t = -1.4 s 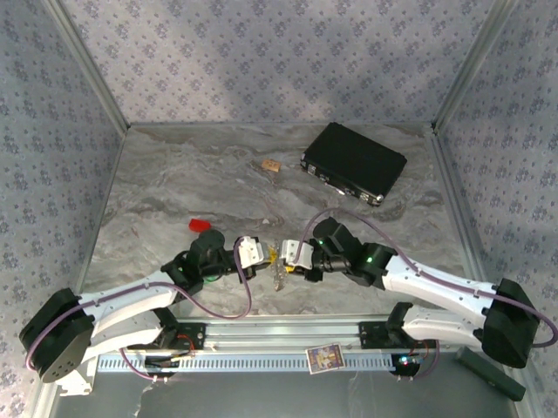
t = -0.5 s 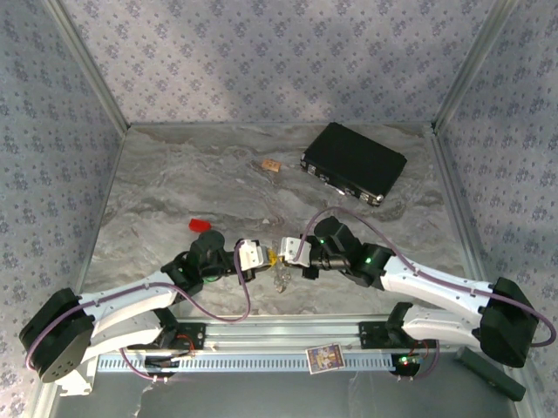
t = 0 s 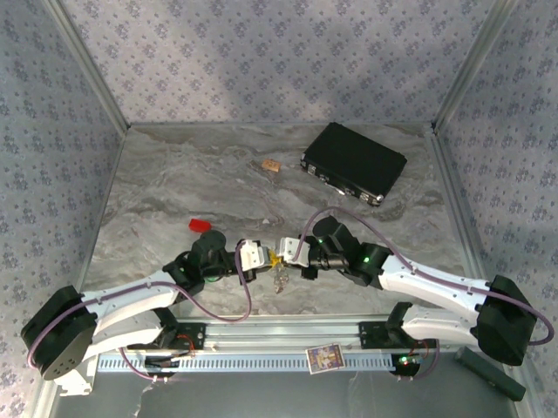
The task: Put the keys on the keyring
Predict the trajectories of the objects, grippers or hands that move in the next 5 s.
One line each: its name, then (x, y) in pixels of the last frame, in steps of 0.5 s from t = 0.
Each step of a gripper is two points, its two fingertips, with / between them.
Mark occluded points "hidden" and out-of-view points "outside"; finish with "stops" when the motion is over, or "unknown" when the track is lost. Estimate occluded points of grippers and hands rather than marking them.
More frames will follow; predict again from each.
metal keyring with small rings: (280, 272) (253, 252) (226, 233) (204, 218) (203, 218) (208, 221) (217, 223) (223, 225) (229, 228) stops
key with green tag: (208, 278) (207, 278) (206, 278) (205, 279) hidden hidden hidden hidden (286, 290) stops
robot's left gripper: (277, 259)/(277, 259) (268, 245)/(268, 245) (210, 203)/(210, 203) (183, 205)/(183, 205) (181, 206)/(181, 206) (190, 210)/(190, 210) (204, 211)/(204, 211) (214, 215)/(214, 215) (220, 216)/(220, 216) stops
robot's right gripper: (280, 259)/(280, 259) (302, 240)/(310, 227) (265, 277)/(270, 264) (204, 281)/(209, 266) (191, 282)/(195, 268) (217, 281)/(218, 278) (267, 280)/(267, 279) (276, 273)/(286, 264) (278, 281)/(288, 278) (279, 282)/(285, 280) (280, 279)/(282, 279)

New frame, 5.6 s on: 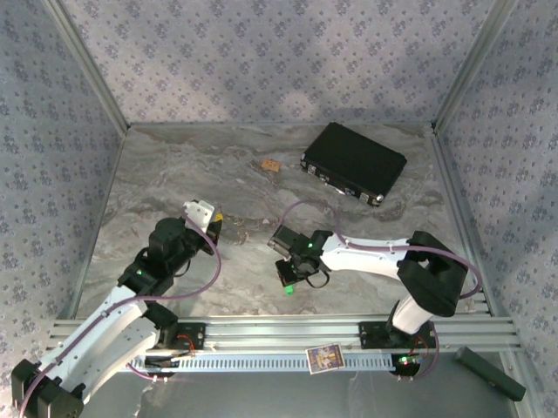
metal keyring with small rings: (232, 229) (232, 229) (233, 229) (233, 229) (239, 236) (268, 259) (270, 262) stops
key with green tag: (289, 288) (289, 289) (289, 289) (289, 288) (285, 257) (285, 251) (279, 254) (275, 254) hidden hidden hidden
robot's left gripper: (220, 215)/(220, 215) (220, 215)/(220, 215) (220, 215)/(220, 215) (220, 216)/(220, 216) (231, 222)/(231, 222) (260, 244)/(260, 244) (267, 250)/(267, 250) (268, 250)/(268, 250) (268, 249)/(268, 249) (267, 245)/(267, 245) (263, 242)/(263, 242)
robot's right gripper: (288, 276)/(288, 275) (288, 277)/(288, 277) (287, 278)/(289, 277) (287, 277)/(288, 277) (287, 248)/(287, 248) (288, 247)/(288, 247) (278, 251)/(279, 251) (272, 252)/(272, 252) (273, 245)/(274, 244) (273, 242)/(273, 242) (271, 240)/(271, 240)

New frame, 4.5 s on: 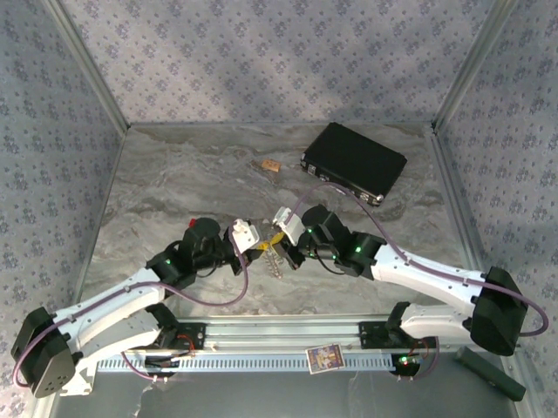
metal keyring with small rings: (272, 258) (272, 260) (273, 262) (273, 264) (272, 264) (271, 265) (270, 265) (270, 265) (272, 267) stops
robot's left gripper: (267, 245)/(267, 245) (263, 242)/(263, 242) (264, 244)/(264, 244) (267, 254)/(267, 254) (268, 252)/(268, 253) (268, 253)/(268, 253) (268, 252)/(268, 252) (270, 250)/(270, 250) (272, 254)/(272, 254) stops
robot's right gripper: (273, 242)/(273, 242) (271, 240)/(271, 240) (273, 242)/(282, 235) (280, 255)/(282, 244) (273, 251)/(276, 246) (274, 253)/(276, 251) (277, 251)/(277, 250) (277, 254)/(280, 250) (285, 265)/(288, 253) (281, 264)/(282, 255) (282, 261)/(282, 261)

